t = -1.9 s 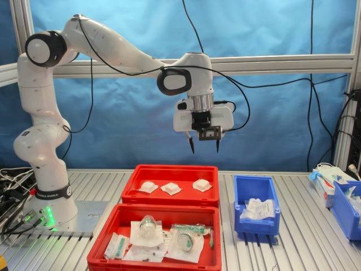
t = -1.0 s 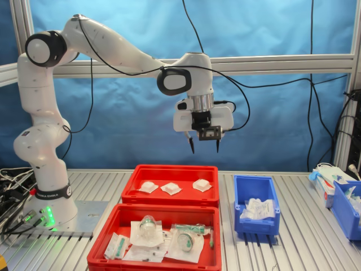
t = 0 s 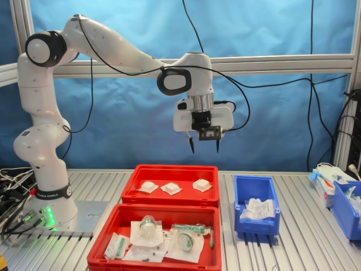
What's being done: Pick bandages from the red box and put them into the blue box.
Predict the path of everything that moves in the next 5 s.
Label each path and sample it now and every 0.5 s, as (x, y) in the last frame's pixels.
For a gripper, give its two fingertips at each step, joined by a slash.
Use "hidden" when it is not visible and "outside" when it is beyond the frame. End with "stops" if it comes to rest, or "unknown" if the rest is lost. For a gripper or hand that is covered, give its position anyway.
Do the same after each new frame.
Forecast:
gripper: (194, 150)/(217, 149) (194, 150)/(217, 149) (194, 150)/(217, 149) (185, 157)/(207, 158) (175, 169)/(196, 169) (167, 179)/(187, 179) (167, 184)/(187, 183) (165, 187)/(183, 186) (163, 187)/(181, 186) (168, 191)/(186, 190) (168, 191)/(185, 190)

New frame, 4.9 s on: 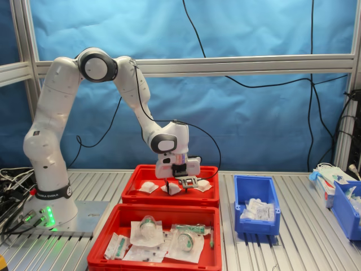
white packaged bandage: (171, 189) (171, 189) (172, 189) (172, 189) (171, 189) (171, 189) (171, 189) (171, 189) (171, 189) (177, 191) (193, 176)
gripper: (168, 192)/(185, 190) (168, 190)/(184, 188) (167, 191)/(184, 188) (167, 191)/(184, 188) (165, 191)/(182, 188) (165, 191)/(179, 189) (167, 191)/(175, 189) (169, 190)/(173, 190) (170, 191)/(174, 191) (175, 195)/(179, 195) (184, 185)/(188, 185)

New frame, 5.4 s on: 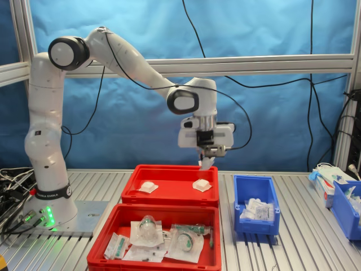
white packaged bandage: (206, 163) (231, 150) (251, 155) (263, 168) (264, 172) (266, 173) (258, 198) (252, 212) stops
gripper: (203, 166)/(207, 166) (231, 150)/(236, 150) (249, 157)/(254, 157) (260, 170)/(264, 169) (261, 175)/(265, 174) (262, 174)/(266, 173) (259, 175)/(269, 172) (254, 176)/(274, 171) (253, 176)/(275, 170) (248, 169)/(269, 163) (227, 159)/(247, 155)

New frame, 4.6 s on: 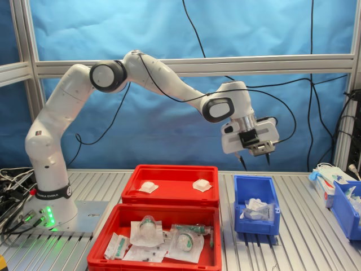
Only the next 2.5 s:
gripper: (245, 167)/(266, 161) (223, 157)/(243, 153) (194, 154)/(216, 152) (180, 154)/(202, 152) (178, 155)/(200, 154) (177, 156)/(199, 156)

